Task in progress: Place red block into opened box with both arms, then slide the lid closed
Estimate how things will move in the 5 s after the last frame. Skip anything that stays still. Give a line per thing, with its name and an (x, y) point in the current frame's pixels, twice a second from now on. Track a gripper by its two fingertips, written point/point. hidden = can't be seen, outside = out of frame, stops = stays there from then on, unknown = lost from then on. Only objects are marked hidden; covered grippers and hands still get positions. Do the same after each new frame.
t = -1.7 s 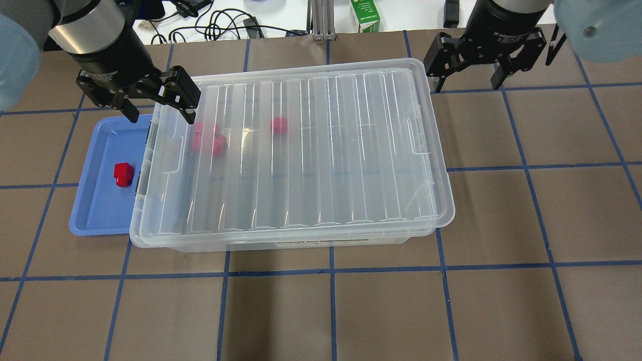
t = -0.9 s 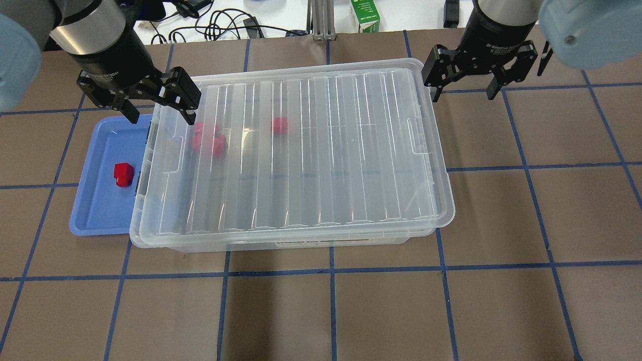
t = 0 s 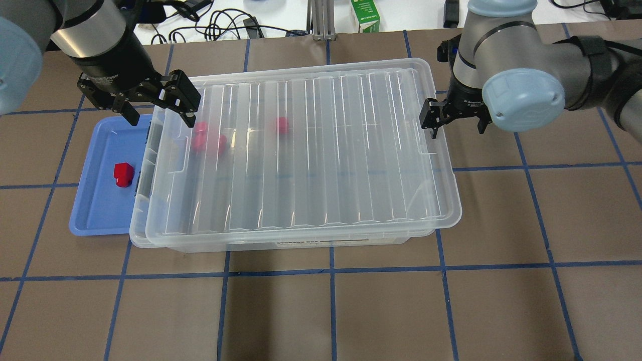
clear plastic lid: (302, 152) (336, 149) (370, 146) (391, 146) stops
red block: (123, 174) (123, 174) (123, 174) (123, 174) (123, 174) (123, 174) (121, 174) (109, 164) (100, 137) (148, 133) (183, 149)
robot's left gripper: (144, 121)/(194, 122) (107, 120)/(154, 123) (53, 138)/(95, 134) (64, 160)/(100, 152) (94, 172)/(125, 165) (108, 176)/(138, 170) (116, 176)/(137, 172) (113, 165)/(125, 163) (95, 134)/(109, 132) (143, 124)/(158, 123) (185, 149)/(199, 147)
robot's right gripper: (435, 133)/(479, 129) (464, 133)/(508, 127) (501, 130)/(547, 125) (524, 128)/(572, 123) (528, 126)/(575, 121) (511, 96)/(561, 92) (453, 81)/(507, 80) (439, 80)/(492, 80) (438, 82)/(492, 82) (437, 80)/(491, 81) (444, 80)/(497, 80)

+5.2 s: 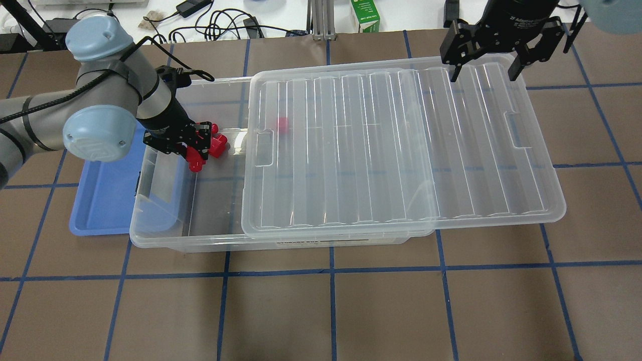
clear plastic lid: (396, 145) (396, 145) (396, 145) (396, 145) (390, 146) (363, 149) (314, 153) (295, 153) stops
red block: (195, 158) (202, 177) (208, 191) (212, 199) stops
robot's left gripper: (194, 157)/(208, 155) (204, 179)/(218, 178) (207, 189)/(220, 188) (206, 193)/(224, 191) (182, 162)/(220, 159) (152, 131)/(199, 127) (145, 130)/(194, 127) (140, 132)/(191, 131) (136, 121)/(187, 119) stops
robot's right gripper: (455, 77)/(509, 77) (521, 72)/(575, 70) (593, 96)/outside (586, 135)/(631, 135) (553, 143)/(597, 144) (511, 145)/(553, 147) (462, 143)/(504, 146) (445, 132)/(488, 133) (451, 94)/(502, 95) (435, 88)/(491, 88) (433, 90)/(490, 90)

